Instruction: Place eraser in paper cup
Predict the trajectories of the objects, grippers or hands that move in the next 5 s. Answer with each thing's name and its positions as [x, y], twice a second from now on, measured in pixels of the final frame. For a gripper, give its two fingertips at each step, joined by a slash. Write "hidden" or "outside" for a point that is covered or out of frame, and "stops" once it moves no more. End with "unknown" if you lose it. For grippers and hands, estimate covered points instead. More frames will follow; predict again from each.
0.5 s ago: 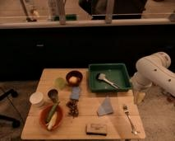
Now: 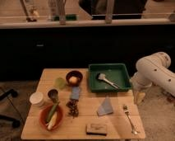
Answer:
robot's right gripper: [136, 102]/[131, 83] [136, 102]/[131, 83] [136, 103]/[131, 83] [134, 109]/[130, 89] [132, 113]/[128, 92] [130, 119]/[126, 97] [127, 124]/[123, 102] [124, 129]/[120, 107] [122, 132]/[118, 110] [118, 134]/[115, 112] [117, 137]/[114, 115]

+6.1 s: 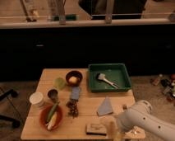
robot's right gripper: [115, 138]/[113, 116] [111, 139]/[109, 118] outside/[103, 119] [102, 139]/[103, 117] [97, 139]/[99, 117] [95, 139]/[97, 118] [96, 137]/[97, 119] [95, 136]/[97, 120] [96, 134]/[97, 121] [96, 133]/[97, 121] [96, 132]/[97, 124]

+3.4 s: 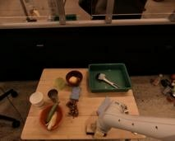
whiteboard eraser: [97, 129] [96, 129] [96, 128] [96, 128] [96, 127] [96, 127] [96, 127] [95, 126] [95, 126] stops
robot's right gripper: [95, 137]/[97, 119] [96, 134]/[97, 121] [96, 133]/[97, 122] [96, 132]/[97, 123] [95, 132]/[96, 122] [96, 132]/[97, 121] [95, 131]/[96, 122] [95, 132]/[96, 120] [95, 131]/[96, 120] [96, 127]/[96, 122] [95, 129]/[96, 119]

